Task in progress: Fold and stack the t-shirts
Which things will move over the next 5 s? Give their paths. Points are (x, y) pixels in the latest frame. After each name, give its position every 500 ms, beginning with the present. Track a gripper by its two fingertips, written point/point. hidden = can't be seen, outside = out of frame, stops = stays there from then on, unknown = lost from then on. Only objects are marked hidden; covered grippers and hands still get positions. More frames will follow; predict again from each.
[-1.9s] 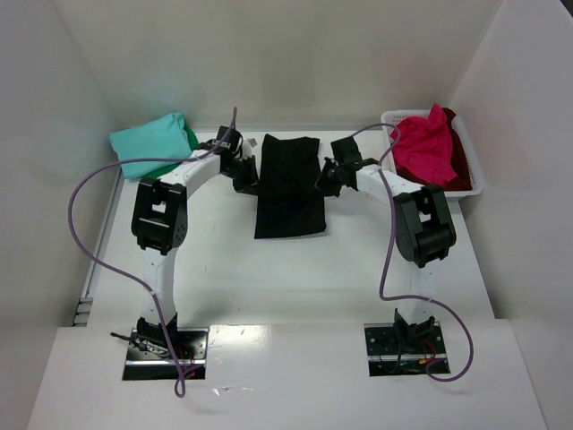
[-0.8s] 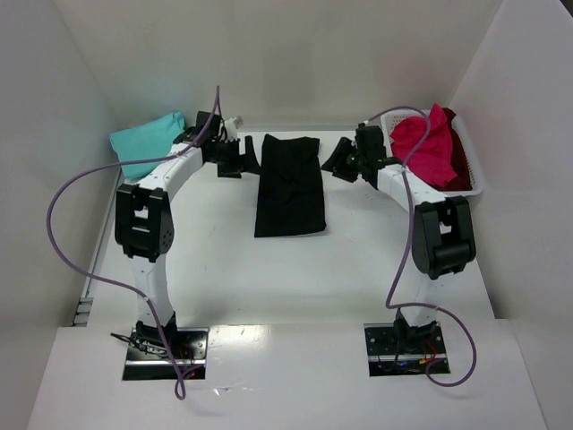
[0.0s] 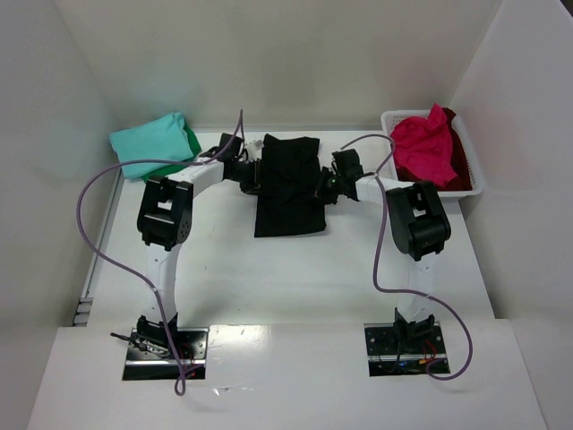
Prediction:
black t-shirt: (290, 188) (290, 188) (293, 188) (294, 188) (294, 188) (294, 188) (294, 188) (294, 188) (292, 193) (289, 202) (284, 224)
robot's left gripper: (272, 195)/(273, 195) (263, 193)/(264, 192) (257, 189)/(263, 188) (246, 210)/(265, 207) (251, 231)/(267, 228) (253, 234)/(267, 230) (259, 237)/(270, 234) (263, 235)/(267, 234) (263, 238)/(263, 238) (255, 244)/(255, 244) (244, 262)/(244, 262)
robot's right gripper: (306, 199)/(306, 199) (314, 197)/(314, 197) (316, 190)/(323, 193) (325, 198)/(347, 207) (328, 224)/(342, 231) (325, 221)/(336, 227) (320, 226)/(326, 230) (324, 229)/(324, 229) (316, 235)/(316, 235) (315, 249)/(315, 249) (319, 262)/(319, 262)

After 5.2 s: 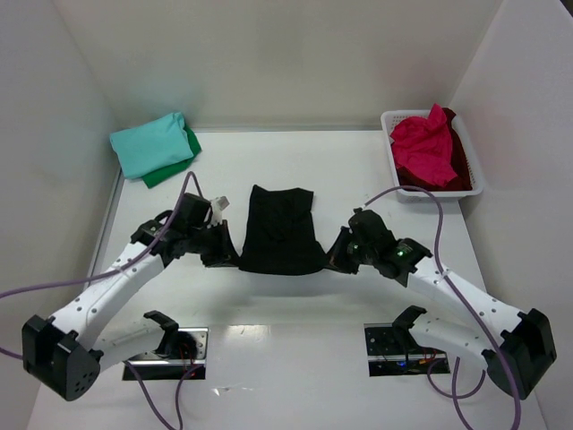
black t-shirt: (281, 234) (279, 230) (280, 224) (276, 211) (274, 212) (269, 227) (270, 241) (270, 233) (266, 223) (261, 213) (261, 212)
robot's left gripper: (242, 263)/(242, 263) (244, 244)/(244, 244) (249, 217)/(249, 217) (248, 202)/(248, 202) (246, 228)/(246, 228) (235, 256)/(235, 256) (232, 248)/(232, 248) (235, 212)/(235, 212) (227, 201)/(227, 201) (216, 199)/(222, 196) (225, 184)/(225, 184)
robot's right gripper: (319, 263)/(319, 263) (312, 242)/(312, 242) (311, 208)/(311, 208) (299, 193)/(299, 193) (307, 214)/(307, 214) (305, 251)/(305, 251) (299, 240)/(299, 240) (292, 197)/(292, 197) (280, 186)/(280, 186) (275, 178)/(289, 184) (292, 157)/(292, 157)

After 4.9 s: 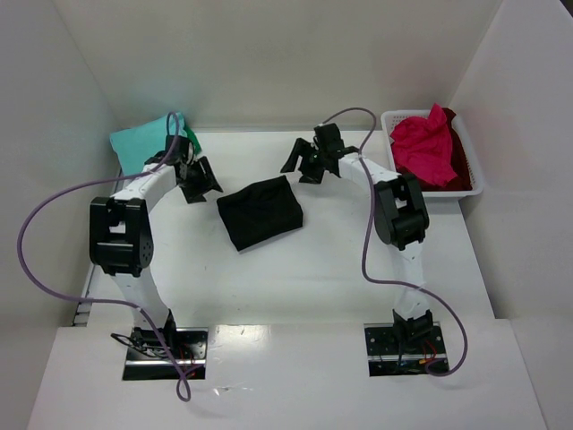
robot's left gripper: (207, 199)/(222, 190) (242, 194)/(242, 194) (240, 211)/(240, 211) (238, 208)/(238, 208) (235, 206)/(239, 203) (240, 191)/(240, 191) (238, 196)/(238, 196) (234, 196)/(237, 194) (213, 199)/(233, 187) (214, 224)/(233, 208) (220, 222)/(237, 205)
robot's right gripper: (282, 171)/(299, 180) (283, 162)/(283, 162) (271, 198)/(271, 198) (278, 185)/(278, 185) (291, 170)/(291, 170) (277, 170)/(277, 170) (263, 184)/(263, 184) (265, 175)/(265, 175) (281, 154)/(282, 154) (298, 187)/(320, 192) (309, 183)/(334, 189)

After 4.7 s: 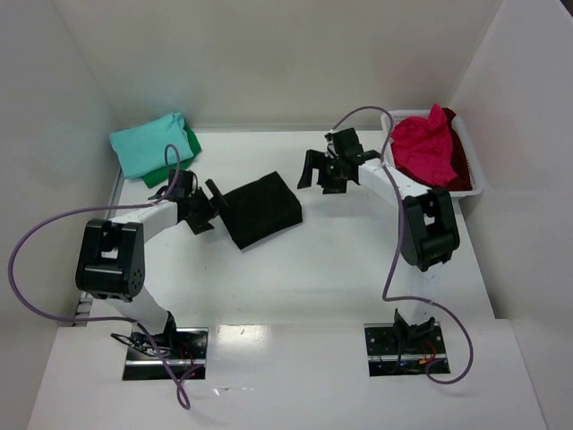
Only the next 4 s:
black t-shirt: (260, 210) (260, 210) (262, 209) (243, 182) (206, 147) (173, 121) (161, 133) (150, 134) (153, 139)
robot's left gripper: (214, 225)/(233, 209) (221, 221)/(238, 204) (234, 214)/(234, 214) (217, 169)/(217, 169) (179, 131)/(179, 131) (145, 111)/(145, 111) (129, 144)/(129, 144) (115, 133)/(116, 131) (100, 146)/(119, 126)
robot's right gripper: (298, 187)/(322, 191) (310, 184)/(334, 189) (320, 182)/(345, 189) (329, 172)/(354, 181) (332, 168)/(355, 179) (331, 170)/(353, 183) (329, 170)/(351, 184) (330, 177)/(352, 190) (346, 168)/(369, 183)

